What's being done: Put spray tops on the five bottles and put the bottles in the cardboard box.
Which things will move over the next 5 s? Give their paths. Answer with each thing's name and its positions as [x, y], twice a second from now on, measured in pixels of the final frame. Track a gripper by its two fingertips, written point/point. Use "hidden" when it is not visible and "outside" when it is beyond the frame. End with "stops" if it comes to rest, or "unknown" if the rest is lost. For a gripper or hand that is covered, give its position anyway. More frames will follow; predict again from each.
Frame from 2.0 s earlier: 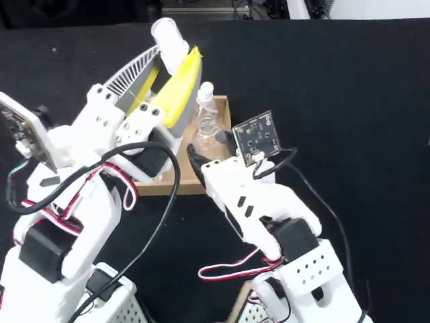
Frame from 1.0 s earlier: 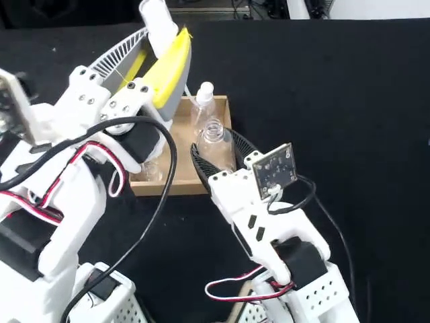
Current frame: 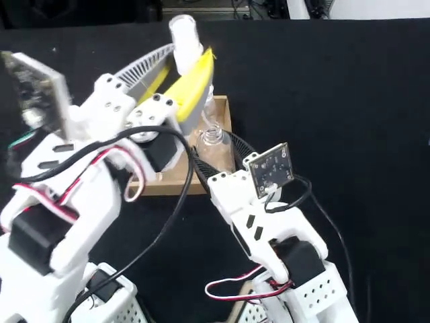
white spray top with tube: [189, 59] [206, 101] [209, 121] [207, 124] [224, 113] [224, 111] [218, 115] [215, 117] [211, 118] stops
clear plastic bottle: [216, 149] [216, 149] [215, 149] [212, 148] [222, 137] [222, 135] [217, 139] [214, 140] [211, 141] stops
left gripper: [175, 44]/[210, 48] [195, 71]/[236, 82] [157, 84]/[199, 96] [96, 101]/[122, 95] [75, 118]/[82, 115] [80, 138]/[85, 135] stops
right gripper: [193, 146]/[224, 130] [193, 146]/[224, 130] [192, 144]/[223, 129] [188, 138]/[219, 124] [202, 128]/[234, 118] [202, 127]/[232, 119] [197, 129]/[227, 122] [195, 132]/[224, 124] [193, 134]/[221, 127] stops

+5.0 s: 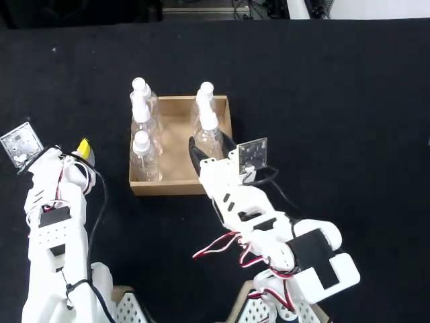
white spray top with tube: [208, 120] [208, 119] [206, 119] [207, 118] [224, 114] [214, 126] [212, 128] [212, 128] hidden hidden hidden
clear plastic bottle: [209, 143] [209, 142] [207, 143] [207, 141] [209, 143] [193, 152] [190, 154] stops
clear bottle with white spray top: [204, 112] [204, 112] [204, 112] [204, 112] [203, 110] [192, 109] stops
right gripper: [191, 137]/[219, 130] [191, 136]/[219, 129] [188, 137]/[218, 129] [188, 135]/[218, 128] [190, 137]/[227, 127] [191, 134]/[228, 124] [196, 127]/[232, 128] [187, 134]/[221, 139] [184, 137]/[216, 146] [183, 138]/[213, 151] [184, 137]/[212, 154]

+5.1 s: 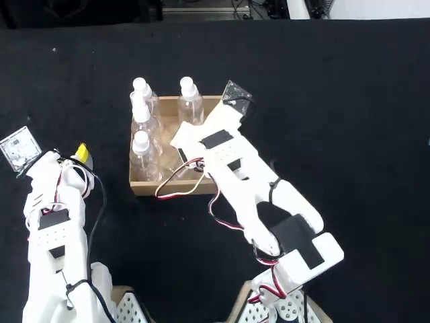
clear plastic bottle: [190, 154] [190, 154] [189, 154] [188, 154] [187, 154] [192, 152] [197, 153] [205, 155] [217, 154] [233, 148] [276, 135]
right gripper: [185, 137]/[212, 154] [183, 135]/[211, 154] [184, 135]/[209, 153] [185, 136]/[207, 153] [186, 137]/[206, 152] [191, 135]/[210, 149] [193, 135]/[214, 147] [199, 138]/[221, 147] [209, 138]/[232, 144] [224, 132]/[249, 138] [265, 123]/[292, 127]

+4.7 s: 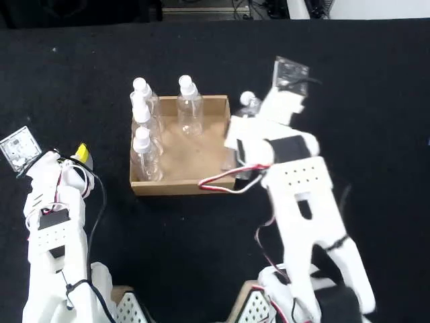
white spray top with tube: [250, 108] [258, 117] [263, 123] stops
clear plastic bottle: [242, 144] [299, 130] [345, 118] [364, 119] [368, 131] [368, 137] [366, 144] [365, 149] hidden hidden [365, 149]
right gripper: [232, 129]/[259, 133] [287, 120]/[315, 123] [329, 113]/[358, 115] [346, 115]/[376, 119] [350, 124]/[383, 132] [351, 127]/[386, 138] [356, 127]/[402, 144] [362, 120]/[418, 141] [357, 87]/[422, 101] [309, 88]/[361, 85] [261, 101]/[299, 84]

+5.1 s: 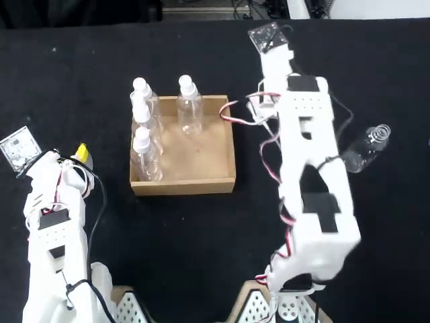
white spray top with tube: [263, 123] [263, 123] [263, 123] [291, 110] hidden hidden hidden hidden hidden hidden hidden
right gripper: [257, 107]/[293, 90] [250, 116]/[274, 103] [253, 117]/[264, 110] [279, 96]/[291, 90] [342, 51]/[357, 49] [411, 36]/[419, 40] [427, 53]/[429, 59] [429, 44]/[429, 51] [429, 42]/[429, 51] [422, 50]/[429, 58] [408, 67]/[423, 74]

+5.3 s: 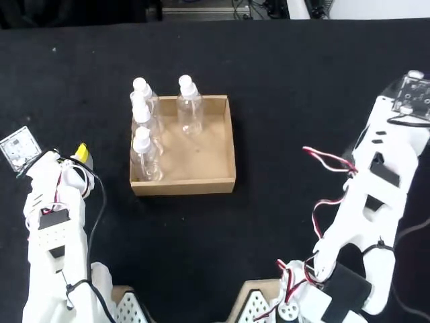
white spray top with tube: [406, 96] [390, 103] [386, 111] [385, 124] [385, 124] [386, 124] [383, 123] [367, 119] [321, 106] [247, 109] [220, 110]
clear plastic bottle: [365, 149] hidden hidden hidden hidden hidden [368, 147] [357, 142] [313, 130] [241, 130] [217, 133]
right gripper: [398, 80]/[417, 86] [381, 91]/[401, 95] [379, 95]/[405, 102] [378, 102]/[421, 113] [365, 122]/[428, 145] [360, 127]/[415, 150] [359, 126]/[394, 138] [345, 120]/[376, 129] [296, 110]/[332, 113] [219, 114]/[259, 108] [198, 119]/[230, 112]

